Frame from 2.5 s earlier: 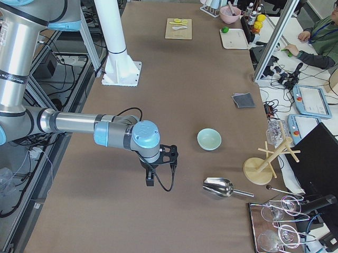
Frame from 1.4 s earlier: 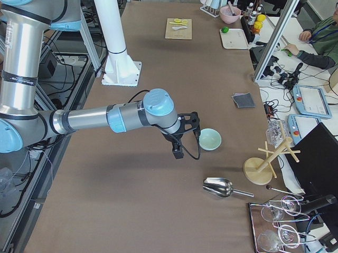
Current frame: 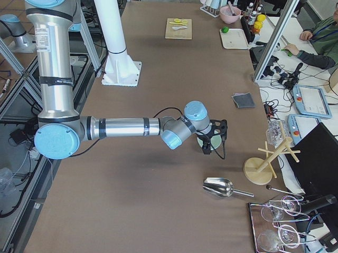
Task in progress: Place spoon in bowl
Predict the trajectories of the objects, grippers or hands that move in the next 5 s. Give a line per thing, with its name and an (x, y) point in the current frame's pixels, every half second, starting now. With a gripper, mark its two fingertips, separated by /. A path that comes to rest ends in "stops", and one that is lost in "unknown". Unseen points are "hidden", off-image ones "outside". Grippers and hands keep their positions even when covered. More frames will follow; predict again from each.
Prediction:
light green bowl: (209, 139) (209, 139) (209, 138) (211, 118) (207, 92) (199, 78) (190, 75) (186, 74) (185, 75) hidden hidden
robot's left gripper: outside outside outside outside outside outside outside outside (187, 3)/(185, 5) (186, 18)/(186, 20) (185, 24)/(185, 27)
robot's right gripper: (210, 136)/(209, 152) (213, 142)/(211, 155) (210, 144)/(209, 153) (210, 132)/(210, 133) (204, 99)/(204, 100) (190, 79)/(190, 79) (184, 79)/(184, 79) (191, 71)/(188, 77) (203, 70)/(199, 81) (207, 88)/(208, 101) (199, 114)/(202, 129)

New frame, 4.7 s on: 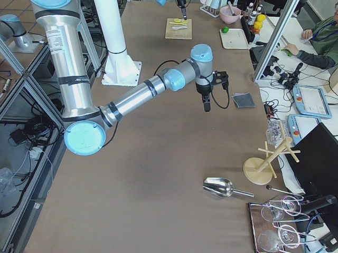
white spoon: (179, 28) (179, 28) (179, 28) (179, 28) (179, 28) (180, 28) (185, 35) (186, 48) (186, 63) (187, 68) (187, 70)
robot's left gripper: (185, 21)/(185, 24) (184, 25)/(185, 28) (184, 27)/(184, 30) (182, 29)/(183, 32) (183, 31)/(183, 32) (184, 31)/(184, 32) (189, 36)/(190, 36) (189, 56)/(190, 56) (189, 67)/(190, 67) (188, 69)/(189, 69) (185, 66)/(189, 66)
robot's right gripper: (206, 96)/(207, 110) (196, 121)/(199, 138) (189, 134)/(193, 152) (187, 137)/(190, 155) (186, 138)/(189, 156) (184, 141)/(186, 159) (181, 144)/(183, 162) (173, 150)/(173, 169) stops

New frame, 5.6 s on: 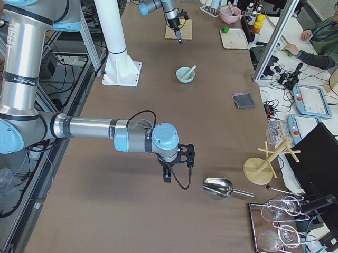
robot's left gripper: (179, 44)/(181, 48) (183, 9)/(182, 17) outside outside/(183, 1) outside outside/(178, 2) outside/(178, 0) stops
robot's right gripper: (169, 158)/(168, 177) (168, 168)/(168, 187) (168, 169)/(169, 188) (169, 168)/(170, 187) (168, 169)/(169, 188) (167, 169)/(168, 188) (167, 169)/(168, 188) (166, 167)/(167, 186) (166, 166)/(166, 185) (163, 165)/(163, 184) (160, 166)/(159, 185)

